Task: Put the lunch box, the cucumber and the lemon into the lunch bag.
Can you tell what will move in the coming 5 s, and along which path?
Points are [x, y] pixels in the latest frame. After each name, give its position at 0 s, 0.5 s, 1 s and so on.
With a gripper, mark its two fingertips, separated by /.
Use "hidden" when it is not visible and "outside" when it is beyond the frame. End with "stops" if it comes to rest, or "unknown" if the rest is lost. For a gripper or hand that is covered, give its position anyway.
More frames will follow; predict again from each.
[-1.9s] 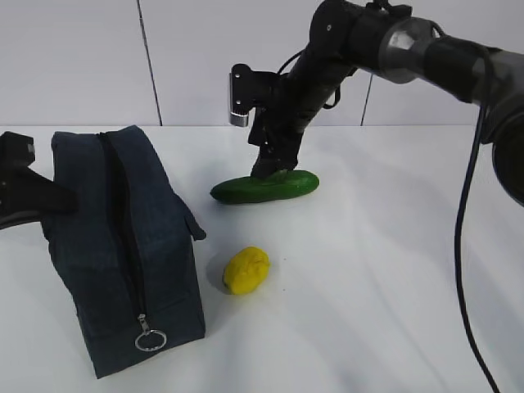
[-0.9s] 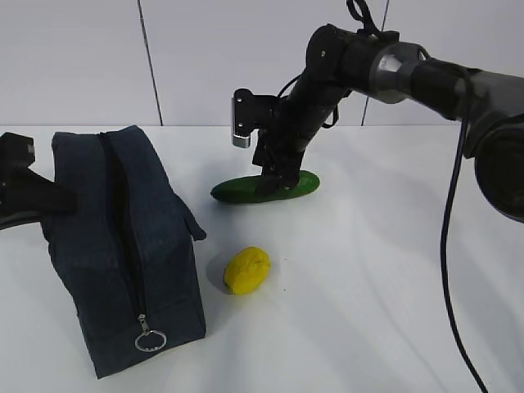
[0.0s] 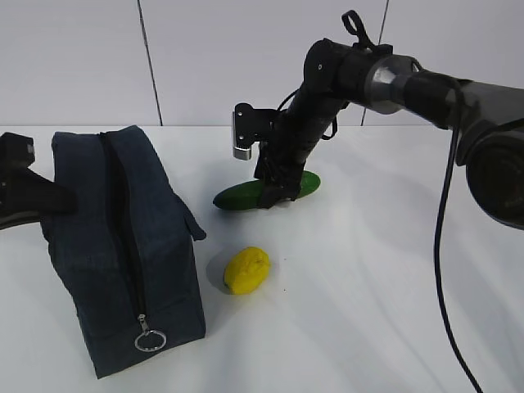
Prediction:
green cucumber: [267, 191] [269, 192] [269, 192] [272, 190] [275, 148] [281, 86] [278, 99] [241, 70] [184, 86] [127, 104] [108, 113]
robot's right gripper: [278, 200]/[275, 176] [278, 197]/[276, 180] [277, 196]/[276, 180] [279, 195]/[278, 180] [279, 150]/[282, 136] [278, 69]/[290, 59] [274, 87]/[292, 83] [236, 41]/[256, 49] [194, 68]/[212, 84] [127, 63]/[148, 83] [109, 72]/[133, 89]

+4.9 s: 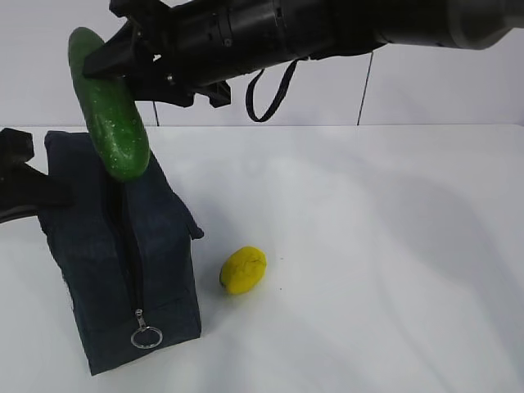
green cucumber: [109, 105] [105, 155] [113, 175] [129, 184] [134, 221] [137, 237] hidden hidden hidden hidden hidden
robot's right gripper: [106, 65]/[130, 82] [105, 137]/[130, 150] [112, 134]/[138, 143] [124, 160]/[149, 165] [123, 181]/[155, 178] [110, 194]/[143, 188] [103, 154]/[134, 144] [211, 167]/[232, 149] [309, 150]/[330, 129] [328, 120]/[354, 102] [342, 176]/[366, 153]

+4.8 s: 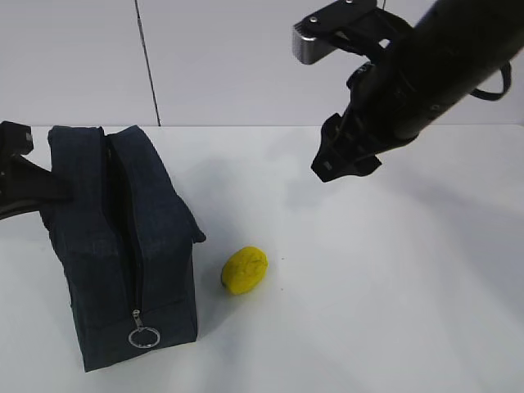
robot's right gripper: [336, 171]/[359, 149] [345, 204]/[362, 174] [329, 258]/[331, 222] [342, 248]/[339, 213] [338, 266]/[331, 230] [316, 261]/[298, 228] [290, 252]/[272, 220] [276, 268]/[253, 223] [275, 273]/[255, 228] [273, 278]/[255, 234] [257, 267]/[244, 223]

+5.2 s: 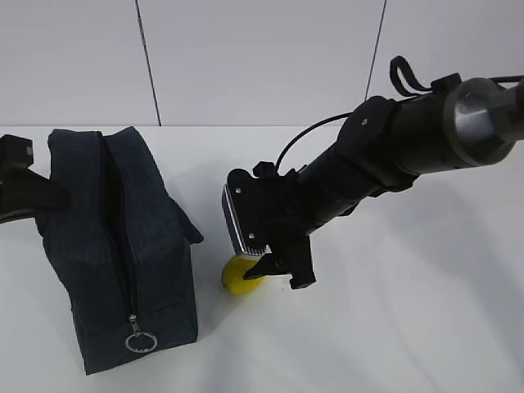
yellow lemon: [245, 270] [245, 273] [240, 275] [239, 275] [240, 275] [241, 274] [244, 266] [248, 256] [251, 246] [246, 202] [215, 149]
robot's right gripper: [257, 272]/[244, 227] [256, 289]/[242, 245] [256, 297]/[243, 253] [252, 295]/[241, 251] [240, 290]/[240, 247] [238, 289]/[242, 248] [238, 285]/[242, 251] [247, 283]/[249, 248] [250, 255]/[257, 221] [240, 202]/[260, 175] [211, 124]/[242, 112]

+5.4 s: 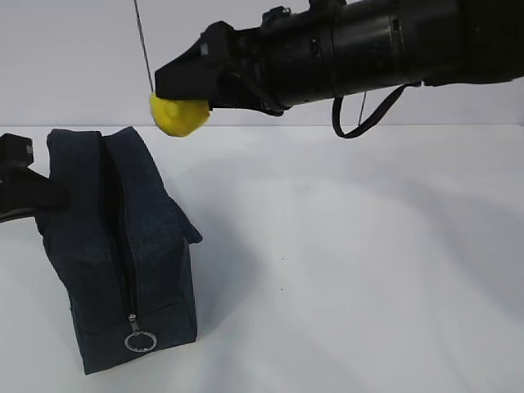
yellow lemon: [180, 111] [152, 150] [123, 189] [120, 197] [124, 196] [125, 198] hidden hidden hidden hidden hidden
robot's right gripper: [172, 81]/[208, 89] [109, 118]/[149, 114] [108, 165]/[144, 155] [99, 188]/[128, 166] [130, 192]/[153, 163] [127, 197]/[156, 159] [123, 183]/[148, 141] [120, 135]/[163, 117] [185, 162]/[227, 160] [181, 157]/[222, 166] [162, 161]/[200, 170]

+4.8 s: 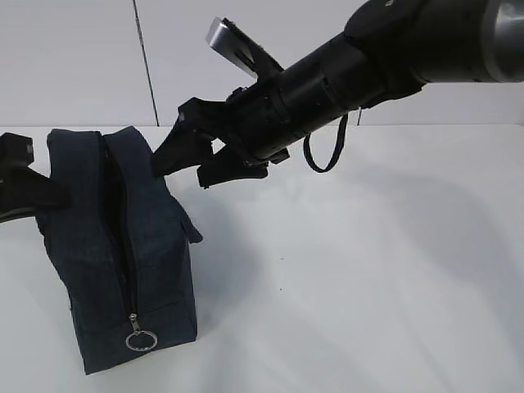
yellow lemon: hidden hidden hidden [102, 196] [130, 188] [180, 182] [210, 178] [217, 176] [220, 171] [221, 165] [223, 165]
navy zippered lunch bag: [121, 248] [121, 248] [122, 247] [125, 244] [154, 231] [197, 228] [224, 228] [231, 226] [233, 220] [234, 212] [234, 210]
robot's left gripper: [85, 191]/[85, 191] [85, 191]/[85, 191] [84, 191]/[85, 191] [87, 188]/[87, 188] [120, 182]/[120, 182] [160, 166]/[160, 166] [198, 194]/[198, 193] [203, 189]/[203, 189] [197, 182]/[197, 182] [211, 174]/[211, 174] [208, 173]/[208, 173]
robot's right gripper: [169, 161]/[208, 171] [162, 174]/[200, 183] [167, 183]/[180, 185] [175, 178]/[176, 178] [207, 153]/[207, 153] [242, 159]/[242, 159] [276, 183]/[277, 183] [264, 172]/[265, 171] [263, 165]/[264, 165] [267, 156]/[267, 156] [260, 160]/[273, 155]

